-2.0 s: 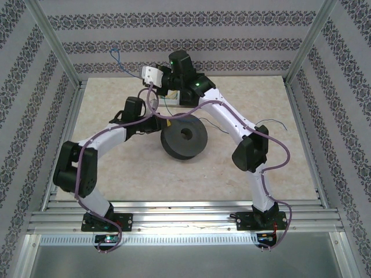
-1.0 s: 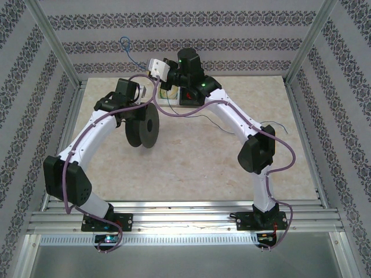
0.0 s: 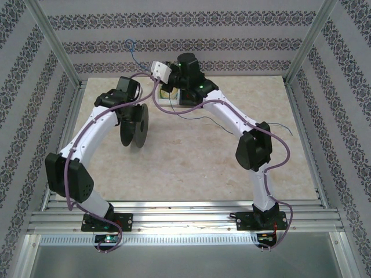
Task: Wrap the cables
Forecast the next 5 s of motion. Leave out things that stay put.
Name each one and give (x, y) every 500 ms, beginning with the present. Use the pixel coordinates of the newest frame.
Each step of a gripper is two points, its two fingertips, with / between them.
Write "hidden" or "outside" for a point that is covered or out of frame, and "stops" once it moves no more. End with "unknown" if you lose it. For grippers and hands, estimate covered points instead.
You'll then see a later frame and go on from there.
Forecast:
dark grey spool: (134, 126) (135, 126) (138, 124) (140, 121) (142, 119) (141, 118) (134, 117) (118, 118) (122, 118) stops
thin blue cable: (185, 118) (190, 123) (195, 125) (200, 127) (202, 127) (201, 125) (202, 121) (209, 117) (211, 115) (217, 115) (220, 116)
robot's left gripper: (131, 113)/(139, 115) (108, 124)/(117, 124) (117, 130)/(117, 130) (107, 123)/(111, 123) (117, 117)/(125, 117) (128, 118)/(132, 118) (123, 118)/(124, 118) (107, 117)/(108, 117) (110, 116)/(111, 116) stops
robot's right gripper: (153, 74)/(153, 74) (154, 84)/(154, 84) (150, 88)/(150, 88) (152, 96)/(152, 96) (152, 93)/(152, 93) (151, 92)/(151, 92) (151, 82)/(152, 82) (154, 85)/(154, 85) (148, 97)/(148, 97) (156, 94)/(156, 94) (157, 90)/(157, 90)

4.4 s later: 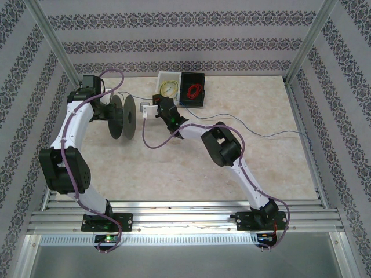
dark grey spool: (122, 118) (123, 117) (124, 116) (125, 116) (126, 117) (130, 122) (134, 126) (133, 128) (130, 131) stops
thin blue cable: (217, 115) (219, 116) (222, 117) (224, 115) (225, 109) (228, 106) (232, 104) (230, 105) (229, 107) (227, 110) (227, 110)
robot's left gripper: (110, 116)/(111, 116) (111, 115)/(111, 115) (113, 113)/(114, 114) (113, 113)/(114, 114) (113, 114)/(114, 114) (119, 119)/(120, 119) (122, 120)/(124, 122) (123, 118)/(127, 122) (125, 111)/(130, 117) (128, 116)/(132, 120) (129, 115)/(130, 116)
robot's right gripper: (154, 96)/(154, 96) (157, 89)/(157, 89) (161, 102)/(161, 102) (159, 105)/(159, 105) (162, 97)/(162, 97) (169, 104)/(169, 104) (173, 105)/(173, 105) (169, 107)/(169, 107) (167, 110)/(167, 110) (162, 114)/(162, 114) (162, 113)/(162, 113)

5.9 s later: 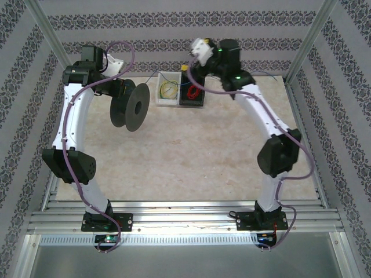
dark grey spool: (130, 105) (132, 98) (134, 90) (136, 82) (144, 80) (153, 79) (159, 85) (161, 100) (161, 99) (152, 87) (143, 74)
thin blue cable: (188, 83) (188, 82) (188, 82) (189, 82) (192, 86) (195, 90) (201, 90) (208, 85) (200, 80) (186, 75) (174, 71)
robot's left gripper: (121, 89)/(122, 90) (121, 85)/(122, 85) (120, 82)/(121, 82) (116, 62)/(117, 62) (116, 47)/(117, 47) (132, 54)/(133, 54) (150, 74)/(151, 74) (153, 85)/(154, 85) (149, 79)/(149, 80) (130, 68)/(131, 69) (122, 60)/(123, 60)
robot's right gripper: (184, 66)/(198, 47) (197, 93)/(206, 76) (187, 90)/(190, 82) (191, 92)/(191, 92) (175, 122)/(175, 122) (156, 108)/(155, 107) (155, 85)/(155, 85) (179, 70)/(179, 69) (182, 75)/(182, 75) (187, 76)/(188, 70) (193, 83)/(193, 83)

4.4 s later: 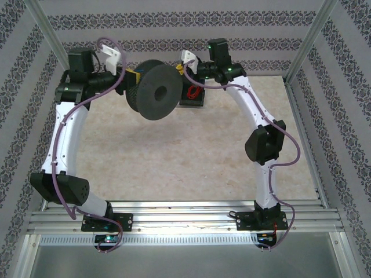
dark grey spool: (154, 90) (145, 76) (140, 50) (150, 46) (161, 67) (172, 88) (170, 97) (166, 100) (164, 89) (162, 78) (161, 67)
thin blue cable: (188, 75) (176, 71) (174, 57) (168, 84) (188, 101) (201, 97) (207, 77) (188, 83) (188, 81) (187, 79) (179, 87)
robot's left gripper: (137, 75)/(138, 75) (125, 61)/(125, 62) (116, 42)/(116, 42) (129, 41)/(130, 41) (148, 56)/(149, 56) (166, 72)/(166, 72) (165, 83)/(166, 83) (161, 84)/(162, 85) (151, 75)/(151, 76) (144, 65)/(145, 65) (137, 50)/(138, 50)
robot's right gripper: (176, 74)/(177, 72) (193, 83)/(194, 79) (189, 84)/(189, 84) (175, 106)/(175, 106) (176, 101)/(176, 101) (188, 80)/(188, 80) (199, 73)/(203, 67) (203, 86)/(206, 83) (206, 90)/(209, 87) (202, 94)/(202, 94) (184, 102)/(184, 102)

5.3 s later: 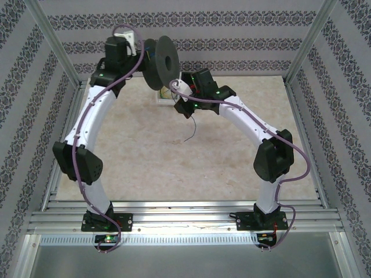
dark grey spool: (161, 63) (170, 74) (172, 69) (172, 73) (172, 75) (174, 76) (177, 78) (179, 76) (181, 72) (180, 79) (178, 95)
thin blue cable: (172, 94) (176, 98) (173, 94) (175, 87) (177, 81) (181, 81) (185, 83) (184, 83) (178, 84) (178, 87) (180, 95)
robot's left gripper: (143, 55)/(144, 55) (160, 64)/(161, 65) (161, 55)/(162, 56) (163, 60)/(164, 61) (162, 60)/(163, 61) (161, 60)/(162, 61) (164, 61)/(165, 62) (165, 62)/(166, 62) (168, 58)/(169, 58) (168, 61)/(169, 61) (173, 77)/(173, 78)
robot's right gripper: (175, 107)/(175, 107) (175, 104)/(175, 104) (176, 105)/(178, 103) (182, 106)/(187, 102) (210, 110)/(218, 105) (226, 107)/(236, 103) (224, 104)/(230, 101) (228, 102)/(228, 101) (214, 118)/(215, 118) (194, 130)/(194, 130) (201, 90)/(201, 90)

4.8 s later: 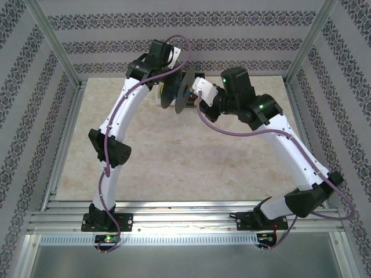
dark grey spool: (178, 89) (177, 109) (179, 113) (184, 100) (188, 87) (186, 79) (187, 70) (188, 68) (189, 69) (193, 68) (195, 72)
thin blue cable: (180, 91) (182, 102) (184, 102) (185, 91) (185, 79) (182, 72) (180, 66) (180, 63) (187, 68) (194, 66) (197, 68)
robot's left gripper: (170, 73)/(171, 73) (177, 98)/(177, 99) (174, 99)/(174, 100) (175, 77)/(176, 78) (174, 69)/(174, 69) (168, 61)/(168, 61) (168, 55)/(169, 55) (173, 54)/(174, 54) (177, 54)/(179, 54) (182, 52)/(184, 52) (186, 52)/(187, 52)
robot's right gripper: (196, 103)/(196, 103) (212, 79)/(212, 78) (214, 103)/(214, 103) (203, 123)/(203, 123) (208, 104)/(208, 104) (203, 102)/(203, 102) (191, 105)/(191, 105) (185, 102)/(185, 102) (181, 103)/(181, 103) (179, 97)/(179, 97) (179, 95)/(179, 95)

